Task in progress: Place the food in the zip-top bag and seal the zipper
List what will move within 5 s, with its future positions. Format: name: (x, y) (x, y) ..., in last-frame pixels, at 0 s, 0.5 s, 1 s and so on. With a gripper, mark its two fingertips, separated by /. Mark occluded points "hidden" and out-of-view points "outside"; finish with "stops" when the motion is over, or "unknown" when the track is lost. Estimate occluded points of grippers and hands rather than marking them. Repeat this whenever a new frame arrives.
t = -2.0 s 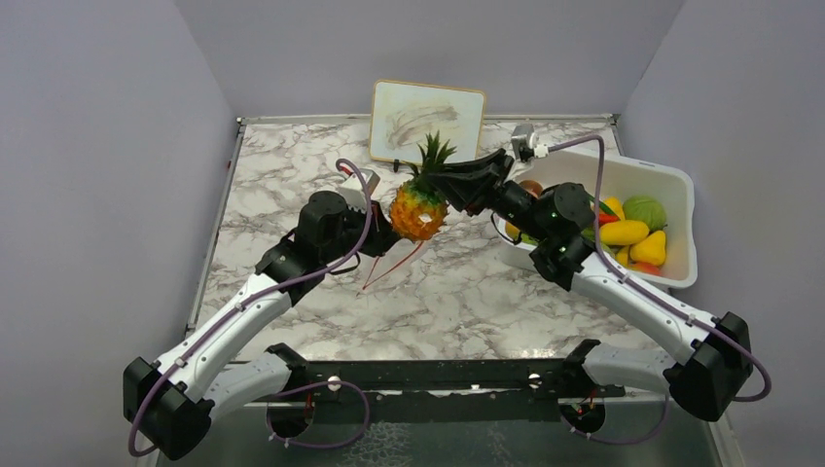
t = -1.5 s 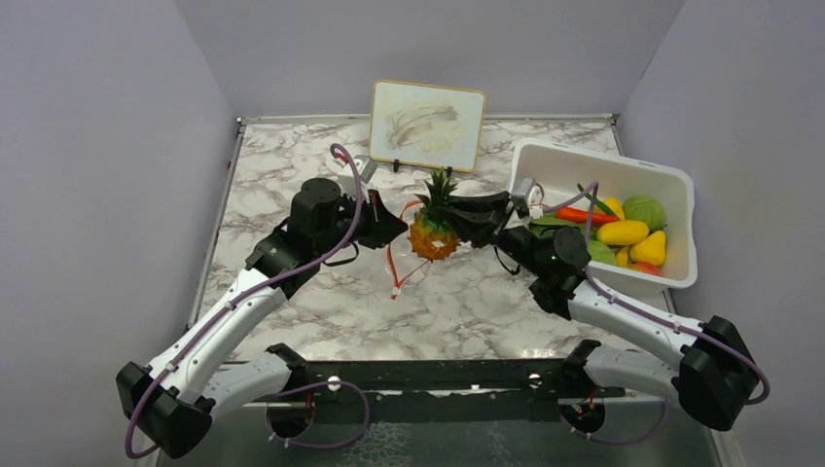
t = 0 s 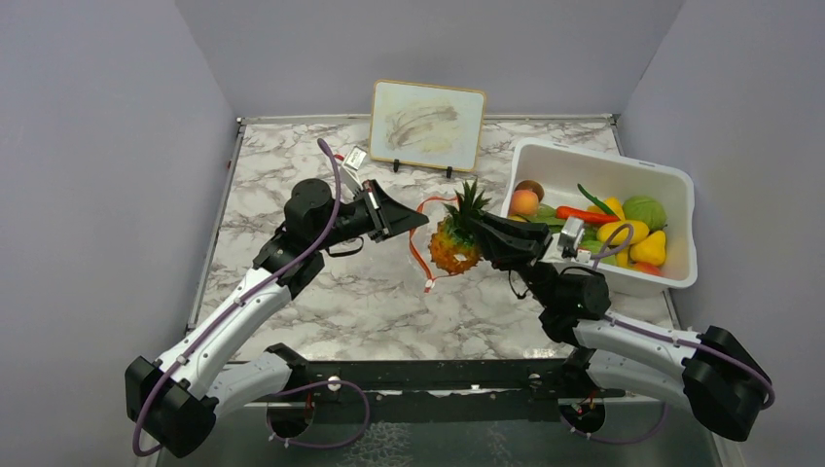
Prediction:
toy pineapple: (458, 236) (451, 231) (442, 233) (432, 240) (422, 246) (417, 248) (412, 249) (410, 245) (409, 240) (406, 242) (363, 241)
clear zip-top bag with orange zipper: (428, 246) (430, 247) (429, 247) (426, 245) (423, 244) (420, 244) (416, 245) (412, 239) (407, 231) (397, 223) (365, 219)
robot's left gripper: (427, 216)/(427, 216) (424, 221)/(424, 221) (426, 212)/(426, 212) (425, 221)/(425, 221) (420, 212)/(420, 212) (412, 210)/(412, 210) (411, 210)/(411, 210) (409, 215)/(409, 215) (382, 204)/(382, 204) (373, 194)/(373, 194) (349, 200)/(349, 200)
robot's right gripper: (470, 214)/(474, 209) (464, 181)/(468, 178) (452, 224)/(455, 220) (471, 186)/(473, 184) (468, 230)/(472, 222) (458, 222)/(471, 215) (451, 249)/(465, 246) (447, 250)/(448, 250) (437, 230)/(438, 230) (400, 209)/(401, 209) (385, 215)/(386, 215)

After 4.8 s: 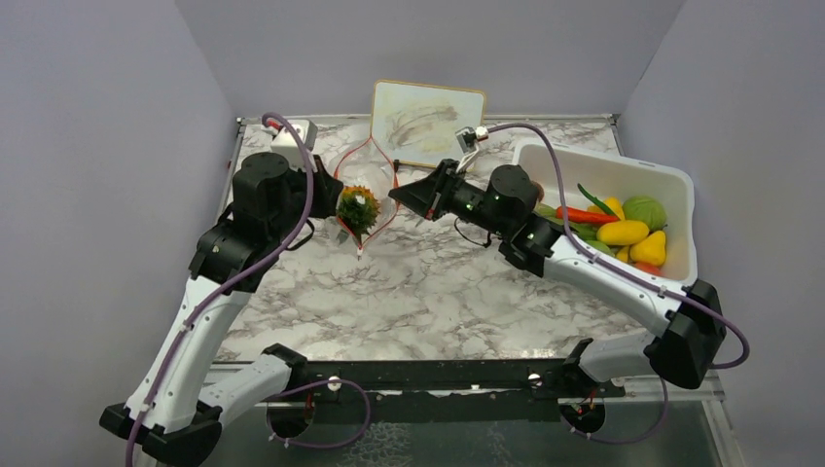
toy pineapple: (357, 209) (359, 236) (353, 228) (357, 243) (366, 259) (370, 266) stops
clear zip-top bag with orange zipper: (365, 197) (365, 217) (366, 214) (370, 229) (378, 242) (383, 245) stops
robot's left gripper: (342, 182)/(342, 182) (361, 215)/(361, 215) (365, 192)/(365, 192) (368, 215)/(368, 215) (379, 230)/(379, 230) stops
robot's right gripper: (389, 194)/(390, 194) (384, 223)/(385, 223) (387, 225)/(388, 224) (390, 235)/(393, 235) (401, 244)/(420, 240) (438, 207)/(473, 199) (510, 181)/(543, 181) (554, 182)/(583, 181) (571, 184)/(594, 178) (575, 185)/(589, 180) (580, 185)/(586, 183)

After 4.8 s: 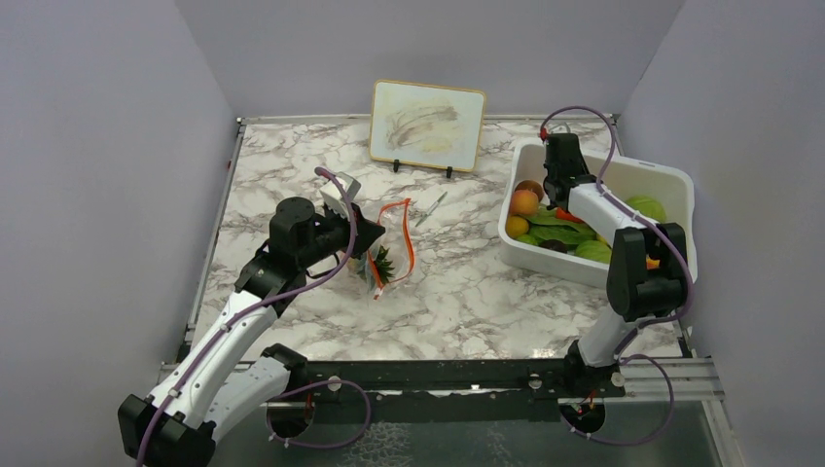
toy pineapple: (370, 264) (370, 264) (370, 264) (370, 264) (370, 264) (371, 264) (373, 264) (378, 265) (376, 263) (387, 263) (399, 268)
clear zip-top bag with orange zipper: (383, 246) (383, 246) (383, 246) (383, 246) (383, 246) (384, 246) (385, 248) (389, 250) (385, 253) (394, 253) (403, 255)
green chili pepper: hidden hidden hidden hidden (549, 160) (514, 190) (473, 224) (436, 249) (411, 252) (419, 242) (422, 237)
robot's right gripper: (578, 185)/(589, 181) (582, 185)/(585, 184) (575, 173)/(578, 172) (582, 151)/(585, 150) (582, 137)/(585, 136) (524, 180)/(526, 177) (503, 229)/(504, 225) (481, 261)/(480, 257) (441, 264)/(440, 260) (439, 262)/(438, 259) (435, 252)/(435, 249)

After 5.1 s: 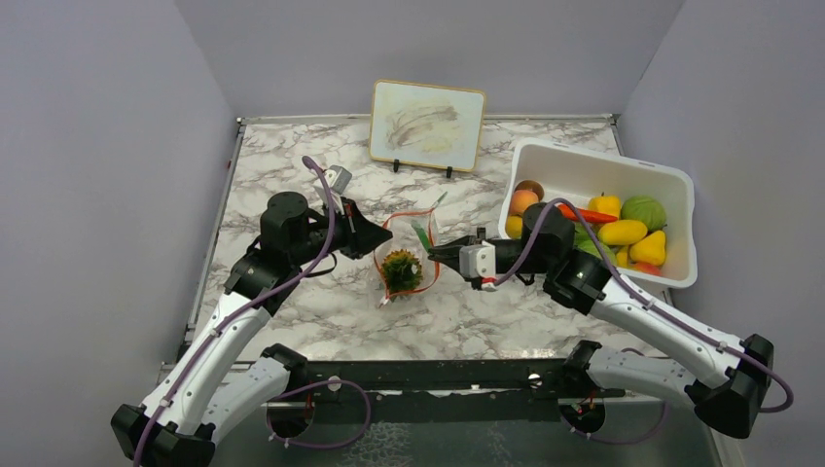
toy pineapple: (401, 271) (398, 267) (397, 268) (393, 284) (400, 274) (393, 265) (376, 251) (378, 261) stops
clear zip-top bag with orange zipper: (405, 255) (406, 255) (407, 257) (402, 270) (403, 263) (399, 250) (386, 243) (388, 255) stops
green chili pepper: (421, 236) (413, 242) (412, 246) (416, 261) (418, 272) (412, 257) (394, 243) (394, 257) stops
robot's left gripper: (391, 232)/(391, 232) (396, 235)/(396, 235) (397, 237)/(397, 237) (397, 237)/(397, 237) (398, 238)/(398, 238) (389, 226)/(389, 226) (371, 205)/(371, 205) (383, 233)/(383, 233) stops
robot's right gripper: (428, 255)/(428, 252) (409, 265)/(409, 261) (410, 268)/(409, 265) (417, 283)/(414, 265) (420, 278)/(420, 259) (429, 245)/(440, 232) (455, 209)/(480, 196) (491, 183)/(517, 178) (524, 194)/(546, 195) (523, 194)/(552, 196) (516, 198)/(545, 199)

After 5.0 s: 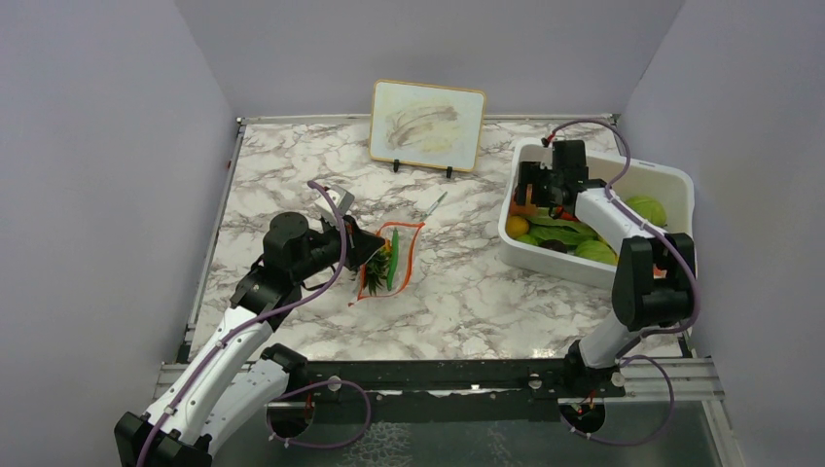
peach: (523, 203) (523, 203) (524, 201) (529, 196) (536, 185) (502, 195) (467, 218) (436, 241) (405, 265) (400, 257) (401, 246)
robot's right gripper: (516, 198)/(545, 199) (515, 202)/(540, 202) (516, 202)/(539, 201) (522, 190)/(545, 190) (534, 181)/(559, 181) (500, 194)/(522, 187) (451, 235)/(468, 222) (410, 272)/(419, 249) (399, 283)/(407, 257) (399, 268)/(410, 242) (401, 261)/(414, 236)

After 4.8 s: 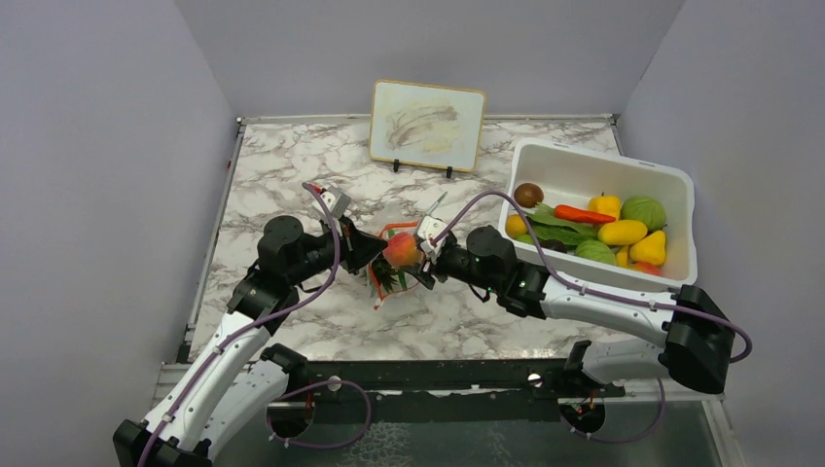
toy pineapple: (383, 266) (384, 265) (384, 265) (382, 267) (379, 269) (372, 266) (358, 257) (358, 258) (369, 267) stops
clear zip-top bag with orange zipper: (393, 261) (393, 256) (393, 254) (393, 258) (389, 263) (383, 260) (370, 248) (371, 249) (383, 258) stops
green chili pepper: (398, 261) (398, 258) (396, 258) (394, 260) (391, 263) (385, 262) (375, 256) (377, 258) (386, 264) stops
peach: (402, 250) (400, 240) (399, 235) (401, 241) (401, 251) (394, 250) (376, 232) (374, 229) (382, 236) (385, 238) (389, 238)
robot's left gripper: (387, 241)/(387, 241) (388, 241)/(388, 241) (388, 242)/(388, 242) (387, 241)/(387, 241) (386, 240)/(386, 240) (384, 238)/(384, 238) (352, 204)/(352, 204) (365, 221)/(365, 221) (379, 233)/(379, 233) stops
robot's right gripper: (402, 264)/(413, 239) (396, 252)/(409, 227) (393, 251)/(409, 225) (397, 253)/(420, 220) (413, 252)/(435, 240) (411, 248)/(413, 247) (395, 224)/(396, 223) (399, 232)/(401, 231) (410, 232)/(420, 227) (435, 199)/(455, 194) (513, 168)/(537, 168)

